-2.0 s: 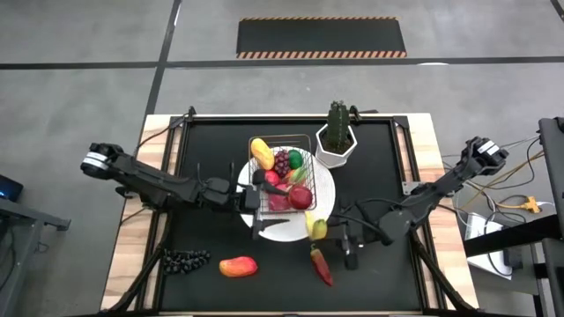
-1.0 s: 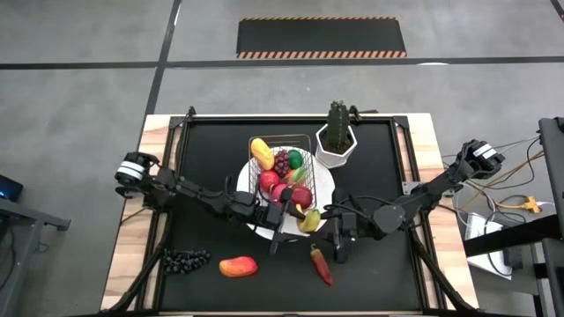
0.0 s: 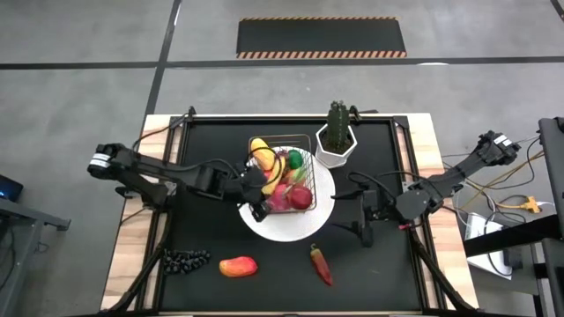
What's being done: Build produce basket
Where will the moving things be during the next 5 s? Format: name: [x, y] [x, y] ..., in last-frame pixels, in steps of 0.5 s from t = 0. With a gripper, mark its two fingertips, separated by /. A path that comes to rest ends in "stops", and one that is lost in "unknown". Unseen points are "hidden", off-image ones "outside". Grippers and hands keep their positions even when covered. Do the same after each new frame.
red chili pepper: [322, 266] [322, 266] [322, 266] [322, 266] [322, 266] [322, 266] [322, 266] hidden hidden [315, 263] [293, 247]
left gripper: [272, 180]/[275, 191] [270, 179]/[276, 188] [267, 180]/[276, 188] [265, 179]/[278, 189] [267, 197]/[289, 218] [266, 213]/[284, 237] [261, 219]/[263, 238] [259, 221]/[255, 238] stops
right gripper: [330, 197]/[330, 224] [329, 199]/[330, 225] [329, 200]/[330, 225] [329, 200]/[330, 225] [324, 195]/[326, 215] [319, 210]/[324, 226] [314, 243]/[325, 256] [312, 258]/[326, 268] [313, 262]/[325, 268] [309, 260]/[316, 269] [292, 241]/[294, 254]

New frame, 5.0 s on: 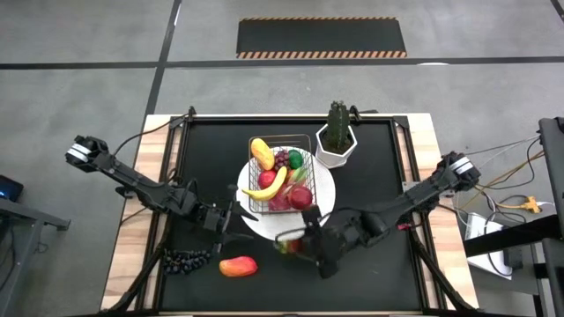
red chili pepper: [293, 247] [288, 188] [291, 163] [293, 162] stops
left gripper: [260, 221]/[256, 238] [250, 208]/[245, 228] [244, 197]/[244, 217] [245, 198]/[245, 217] [246, 198]/[245, 217] [262, 214]/[255, 233] [278, 231]/[265, 249] [263, 243]/[251, 263] [249, 255]/[237, 277] [245, 255]/[237, 277] [243, 258]/[236, 276]
right gripper: [292, 241]/[294, 254] [287, 183]/[286, 195] [295, 161]/[289, 170] [296, 160]/[290, 169] [298, 158]/[292, 167] [305, 177]/[302, 188] [312, 195]/[313, 209] [315, 193]/[315, 206] stops

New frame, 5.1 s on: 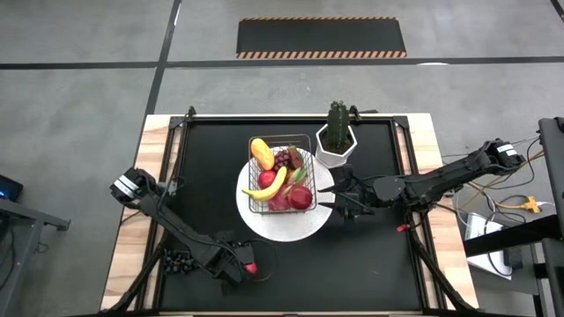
red-orange mango: [239, 267] [243, 264] [269, 233] [280, 217] [290, 202] [295, 196] [300, 198] [302, 199] [302, 199] [302, 199] [299, 189]
left gripper: [242, 258]/[236, 276] [246, 256]/[241, 274] [265, 225]/[265, 244] [276, 208]/[277, 226] [284, 193]/[288, 211] [287, 188]/[293, 206] [292, 191]/[298, 209] [293, 193]/[300, 210] [293, 193]/[300, 210] [293, 192]/[301, 212] [289, 192]/[297, 213]
right gripper: [317, 191]/[318, 203] [316, 192]/[317, 203] [315, 193]/[316, 204] [309, 193]/[310, 213] [305, 192]/[305, 218] [304, 190]/[304, 214] [303, 188]/[303, 210] [302, 188]/[302, 210] [302, 188]/[302, 210] [301, 188]/[301, 210] [298, 179]/[298, 199]

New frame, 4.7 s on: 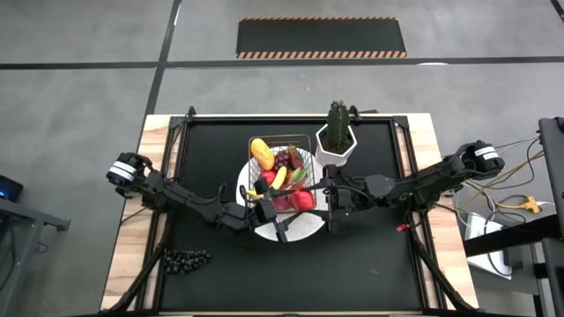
red-orange mango: [301, 199] [298, 183] [295, 166] [291, 164] stops
black grape bunch: [185, 261] [185, 261] [185, 261] [185, 261] [185, 261] [185, 261] [185, 261] [190, 256] [217, 231] [243, 186] [262, 168]
left gripper: [293, 191]/[301, 212] [285, 192]/[293, 214] [277, 193]/[285, 216] [272, 192]/[281, 217] [257, 214]/[258, 241] [216, 240]/[212, 266] [194, 253]/[188, 274] [195, 250]/[192, 264] [220, 226]/[219, 239] [242, 180]/[245, 192] [261, 164]/[264, 174]
right gripper: [300, 188]/[300, 210] [297, 172]/[296, 192] [295, 156]/[291, 173] [294, 155]/[284, 170] [298, 149]/[287, 170] [301, 153]/[292, 178] [301, 156]/[293, 181] [303, 158]/[296, 184] [310, 168]/[306, 195] [316, 179]/[314, 207] [318, 180]/[315, 208]

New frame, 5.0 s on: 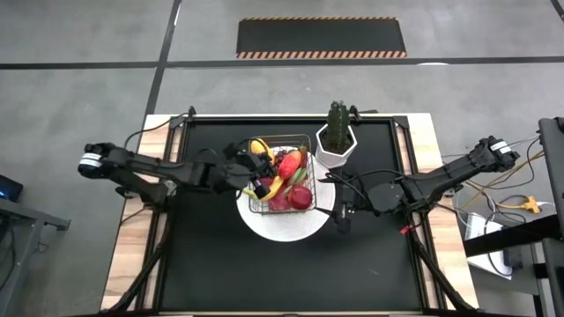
black grape bunch: [262, 168] [263, 178] [262, 181] [261, 184] stops
left gripper: [261, 164]/[264, 174] [261, 173]/[266, 184] [259, 179]/[261, 194] [257, 185]/[257, 205] [254, 198]/[249, 219] [236, 192]/[232, 204] [224, 184]/[223, 188] [225, 190]/[225, 192] [228, 192]/[228, 194] stops
right gripper: [318, 180]/[315, 208] [319, 180]/[316, 207] [320, 180]/[316, 207] [321, 180]/[316, 206] [320, 183]/[317, 210] [330, 171]/[327, 198] [353, 155]/[348, 180] [380, 146]/[371, 166] [388, 134]/[376, 152] [386, 134]/[371, 152] [367, 150]/[358, 166]

